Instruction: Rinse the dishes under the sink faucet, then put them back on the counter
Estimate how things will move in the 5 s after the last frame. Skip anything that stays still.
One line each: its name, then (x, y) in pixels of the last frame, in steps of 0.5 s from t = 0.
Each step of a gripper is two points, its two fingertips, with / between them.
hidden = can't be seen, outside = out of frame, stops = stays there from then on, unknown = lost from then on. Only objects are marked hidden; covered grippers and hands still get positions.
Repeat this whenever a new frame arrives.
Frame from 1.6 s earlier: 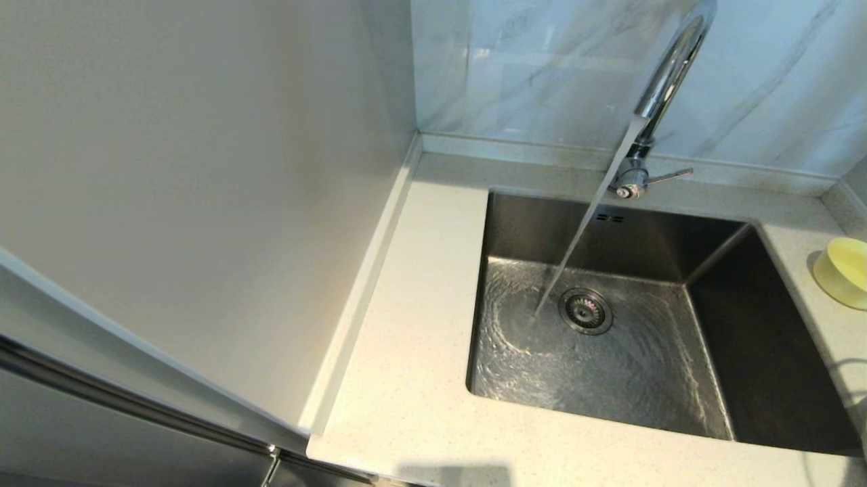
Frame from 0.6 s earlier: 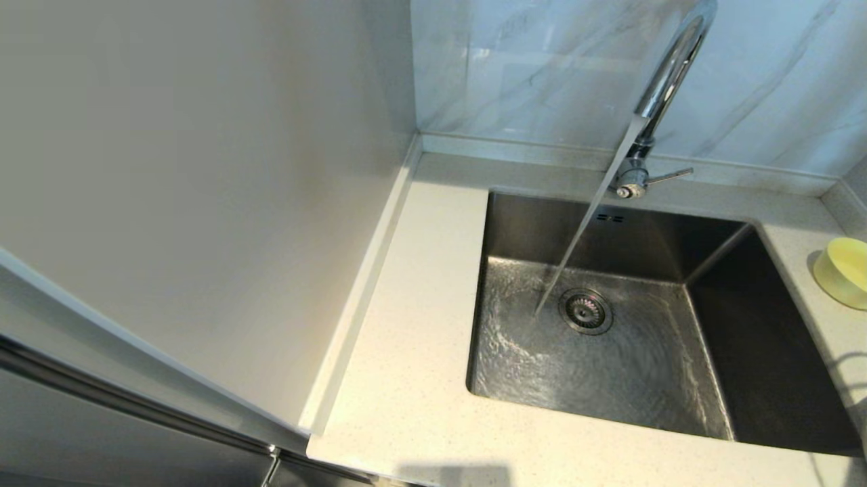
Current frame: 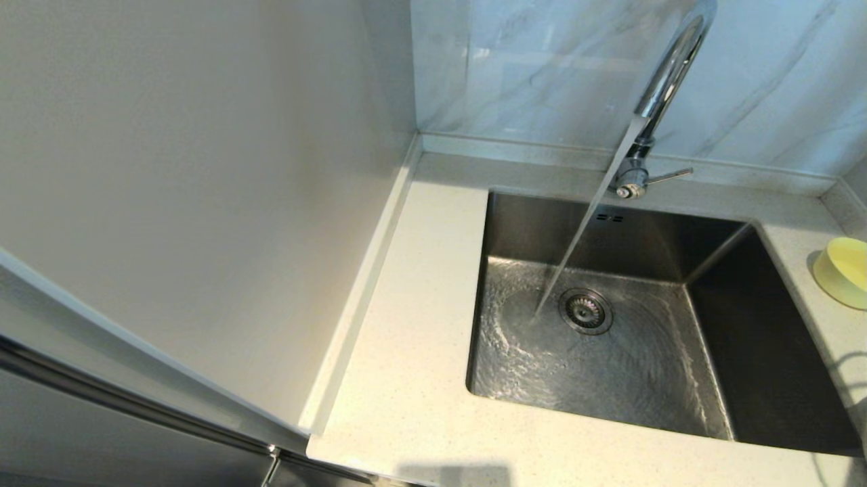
wooden chopsticks: hidden hidden hidden (822, 324) (741, 296) (688, 265) (667, 257) (653, 257) (645, 258) (641, 258) (659, 256)
robot's right gripper: outside outside outside (793, 318)/(800, 314) (711, 275)/(719, 271) (665, 243)/(672, 239) (645, 236)/(652, 233) (633, 241)/(640, 237) (626, 240)/(633, 237) (623, 241)/(630, 237) (633, 241)/(640, 237)

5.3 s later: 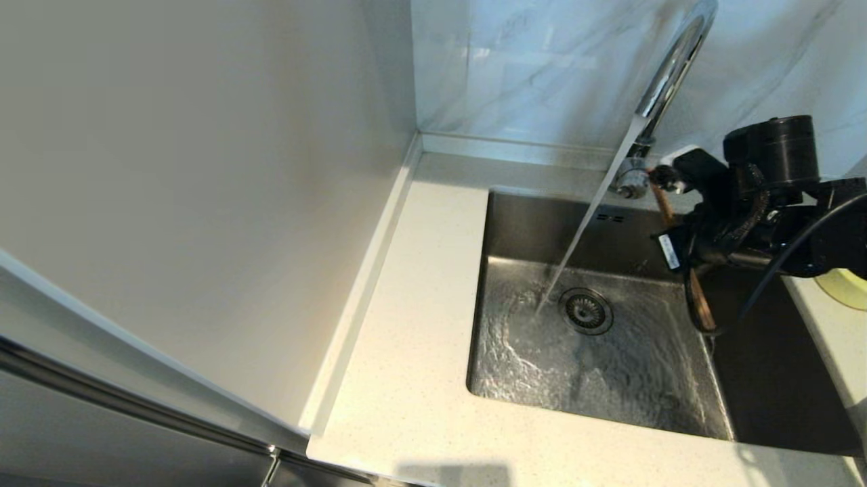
wooden chopsticks: (681, 253) (804, 182) (855, 239) hidden (863, 216) (864, 219) hidden hidden hidden hidden hidden
robot's right gripper: (663, 235)/(670, 232) (786, 170)/(797, 170) (841, 245)/(852, 243) outside (861, 240)/outside outside outside outside outside (863, 249)/outside (846, 257)/outside

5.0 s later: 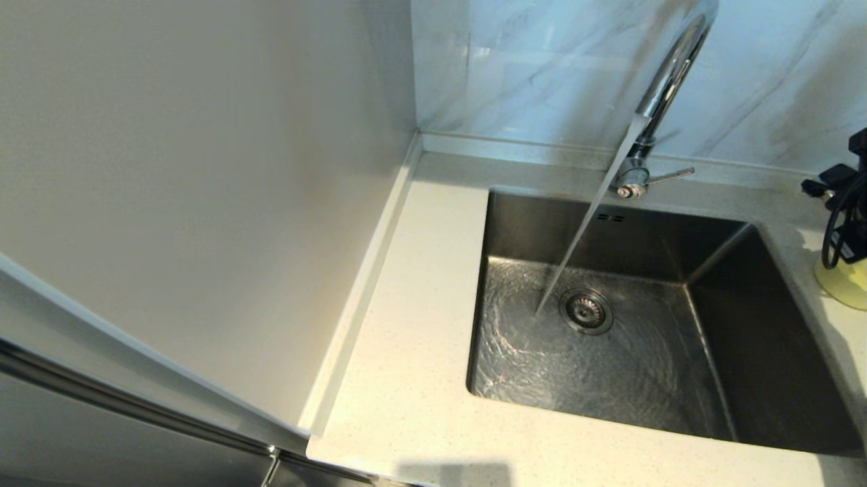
robot's right gripper: (846, 257)/outside (849, 241)/outside outside outside outside (841, 434)/outside (820, 400)/outside (830, 412)/outside (855, 423)/outside outside outside

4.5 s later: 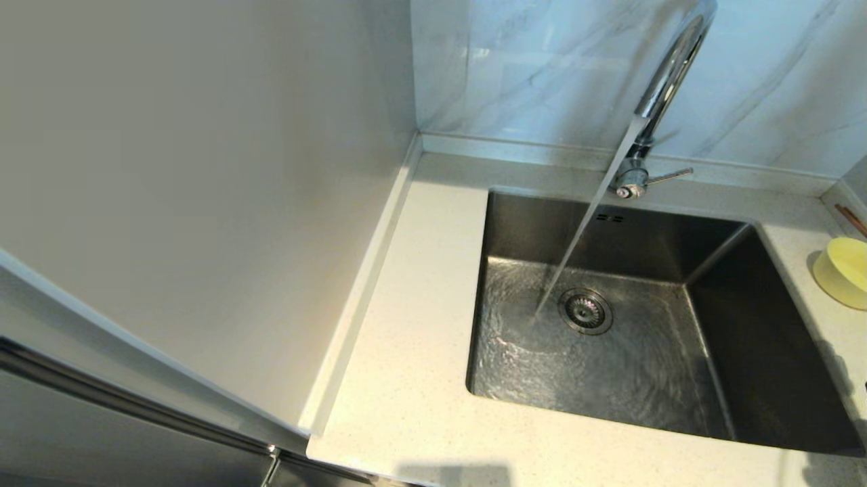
white plate: hidden hidden hidden (750, 340) (663, 285) (635, 263) (640, 255) (662, 252) (652, 247) (676, 256) (722, 241)
robot's right gripper: outside outside outside (778, 362)/(778, 360) (631, 290)/(632, 289) (591, 255)/(592, 255) (588, 243)/(589, 243) (618, 226)/(620, 226) (601, 219)/(602, 219) (624, 229)/(626, 229) (713, 169)/(714, 170)

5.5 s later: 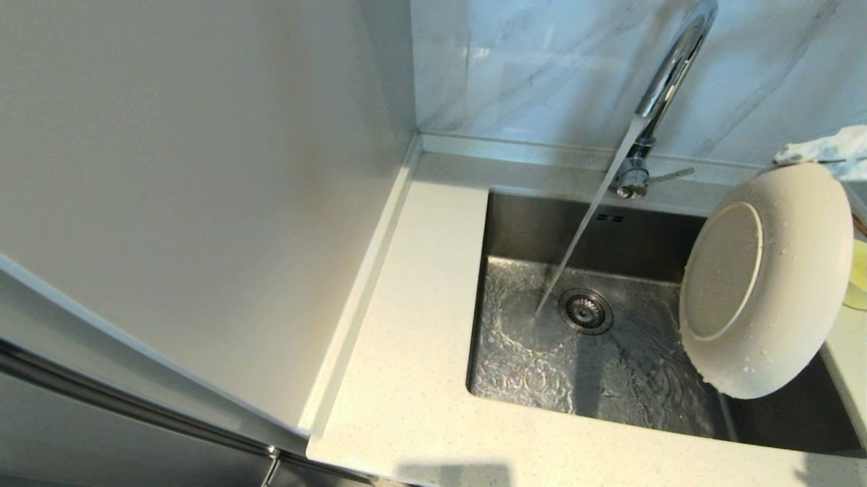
white plate: (767, 280) (817, 196) (820, 365) (855, 252) hidden hidden hidden (866, 427) (866, 436) stops
robot's right gripper: (778, 162)/(778, 165) outside (826, 240)/(826, 243) outside outside outside outside outside (857, 407)/(860, 408) (864, 410)/(866, 410) (866, 414)/outside

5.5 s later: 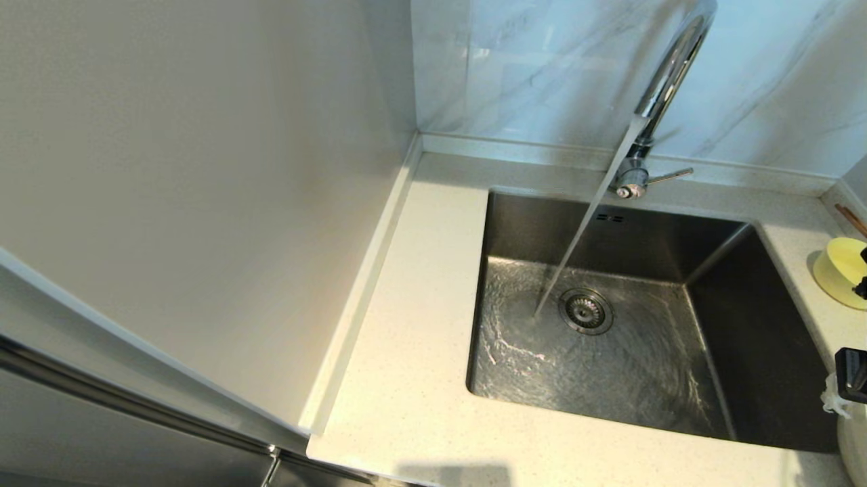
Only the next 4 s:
robot's right gripper: (835, 403)/outside (821, 360)/outside (839, 374)/outside (866, 320)/outside (773, 293)/(775, 293) (714, 254)/(716, 254) (686, 238)/(687, 239) (677, 205)/(679, 206) (679, 194)/(681, 194)

